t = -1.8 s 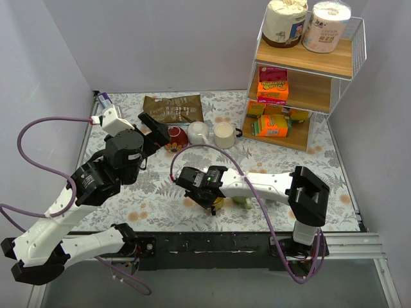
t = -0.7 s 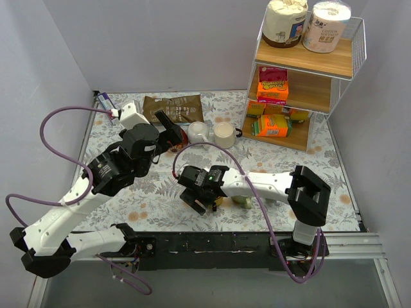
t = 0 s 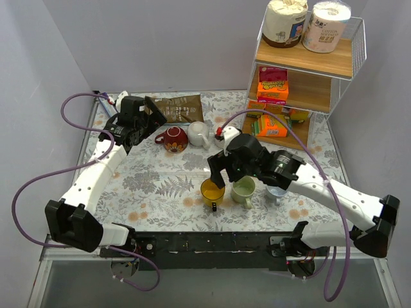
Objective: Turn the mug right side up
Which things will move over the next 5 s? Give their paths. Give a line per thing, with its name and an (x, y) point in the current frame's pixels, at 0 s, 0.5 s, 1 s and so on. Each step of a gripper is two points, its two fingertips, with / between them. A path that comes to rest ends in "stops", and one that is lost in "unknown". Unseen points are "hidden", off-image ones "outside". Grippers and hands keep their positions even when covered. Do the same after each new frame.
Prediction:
white speckled mug: (198, 133) (198, 133) (198, 133) (198, 133) (198, 133) (198, 133) (199, 133) (197, 131) (192, 128) (187, 127) (185, 128)
robot's left gripper: (147, 133)/(165, 119) (151, 135)/(167, 123) (153, 135)/(170, 124) (155, 137)/(171, 127) (153, 140)/(169, 130) (152, 143)/(169, 133) (152, 143)/(169, 133) (161, 152)/(176, 145) (179, 154)/(185, 153) (198, 156)/(200, 157) (197, 149)/(198, 150)
robot's right gripper: (211, 180)/(230, 167) (218, 171)/(237, 163) (203, 154)/(218, 146) (198, 143)/(212, 136) (199, 140)/(208, 135) (200, 142)/(208, 138) (203, 143)/(207, 141) (206, 146)/(209, 145) (196, 142)/(199, 142) (189, 143)/(191, 144) (189, 145)/(190, 145)

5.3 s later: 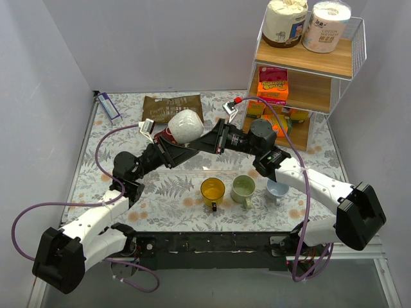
white speckled mug: (186, 127) (187, 129) (189, 129) (191, 130) (193, 131) (192, 130) (191, 129) (190, 132) (184, 143) (176, 164) (173, 181)
robot's left gripper: (197, 150)/(198, 150) (198, 152)/(198, 152) (198, 153)/(198, 152) (198, 152)/(198, 152) (198, 153)/(198, 153) (194, 149)/(194, 149) (192, 146)/(192, 145) (190, 142)/(192, 141) (183, 145)/(185, 144) (174, 169)/(175, 168) (172, 188)/(174, 187)
robot's right gripper: (190, 145)/(190, 145) (192, 147)/(192, 147) (194, 149)/(195, 149) (195, 149)/(195, 149) (195, 150)/(196, 150) (195, 154)/(197, 154) (195, 155)/(197, 156) (195, 157)/(198, 158) (199, 160)/(202, 161) (203, 161)/(208, 162) (206, 161)/(211, 163)

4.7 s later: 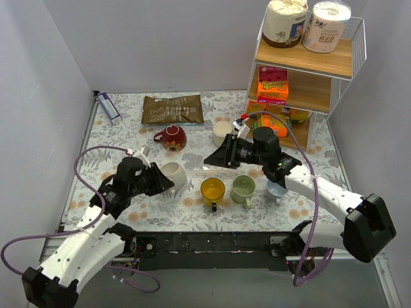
white speckled mug: (173, 176) (174, 184) (176, 189) (180, 191) (183, 193) (184, 194) stops
robot's left gripper: (172, 184)/(174, 183) (173, 192)/(175, 191) (179, 196)/(181, 195) (185, 202)/(187, 202) (189, 208)/(192, 207) (188, 209)/(190, 209) (186, 209)/(193, 208) (176, 210)/(195, 206) (170, 199)/(191, 193) (166, 175)/(188, 170) (179, 158)/(201, 153)
robot's right gripper: (204, 161)/(210, 163) (207, 160)/(213, 161) (209, 159)/(214, 160) (211, 158)/(216, 160) (213, 158)/(219, 161) (214, 160)/(220, 162) (215, 160)/(221, 162) (221, 159)/(227, 161) (235, 134)/(246, 133) (236, 129)/(247, 129) (235, 122)/(247, 124)

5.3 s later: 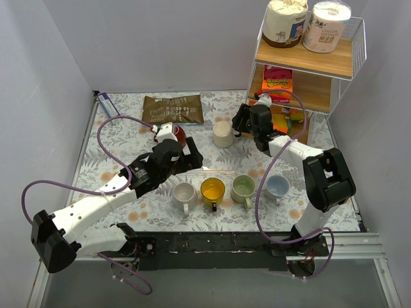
cream mug with black handle: (224, 134) (224, 134) (224, 134) (224, 134) (224, 134) (224, 134) (224, 134) (224, 134) (224, 134) (218, 133) (206, 134)
orange and pink sponge box: (277, 85) (277, 85) (275, 94) (283, 115) (291, 136) (299, 155) (299, 155) (299, 155) (299, 155) (299, 155) hidden
robot's left gripper: (181, 161)/(202, 156) (181, 163)/(202, 158) (180, 165)/(200, 161) (179, 166)/(200, 161) (179, 166)/(200, 161) (185, 163)/(206, 158) (209, 138)/(229, 133) (218, 131)/(237, 129) (214, 127)/(233, 131) (205, 129)/(223, 135) (192, 126)/(213, 129)
robot's right gripper: (234, 119)/(246, 122) (233, 118)/(245, 121) (234, 137)/(246, 141) (238, 143)/(249, 147) (243, 135)/(255, 138) (268, 148)/(280, 153) (292, 150)/(303, 158) (278, 146)/(288, 152) (272, 148)/(282, 153) (270, 148)/(280, 153) (268, 149)/(277, 154)

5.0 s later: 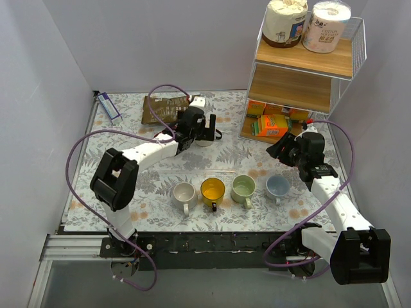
cream mug with black handle: (206, 134) (206, 134) hidden hidden hidden hidden hidden hidden (213, 114) (216, 113) (221, 110)
robot's left gripper: (192, 128)/(212, 131) (223, 111)/(229, 111) (220, 126)/(225, 126) (212, 136)/(218, 136) (204, 135)/(216, 134) (197, 143)/(212, 139) (197, 142)/(204, 140) (200, 140)/(201, 140) (204, 137)/(206, 136) (224, 118)/(225, 117) (226, 123)/(227, 123)
robot's right gripper: (268, 149)/(277, 153) (265, 152)/(274, 157) (262, 152)/(271, 156) (261, 150)/(269, 154) (260, 149)/(268, 154) (259, 150)/(267, 154) (259, 150)/(267, 154) (258, 150)/(266, 154) (253, 145)/(262, 150) (229, 146)/(233, 147) (229, 132)/(229, 131)

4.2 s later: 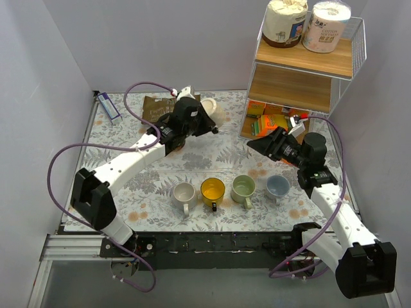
cream mug with black handle: (213, 114) (218, 112) (223, 109) (227, 107) (210, 116) (191, 123) hidden hidden hidden hidden hidden
robot's left gripper: (213, 123)/(214, 123) (227, 119)/(228, 119) (226, 125)/(226, 125) (223, 124)/(224, 124) (206, 133)/(212, 131) (135, 137)/(154, 128) (113, 140)/(135, 129) (111, 142)/(133, 130) (111, 141)/(133, 129) (113, 140)/(136, 128) (116, 140)/(139, 127)
robot's right gripper: (248, 142)/(255, 146) (227, 140)/(230, 139) (229, 130)/(228, 129) (226, 128)/(226, 128) (218, 133)/(218, 133) (185, 149)/(186, 149) (154, 187)/(157, 185) (159, 204)/(161, 202) (163, 205)/(165, 203) (165, 206)/(168, 203) (160, 212)/(171, 201)

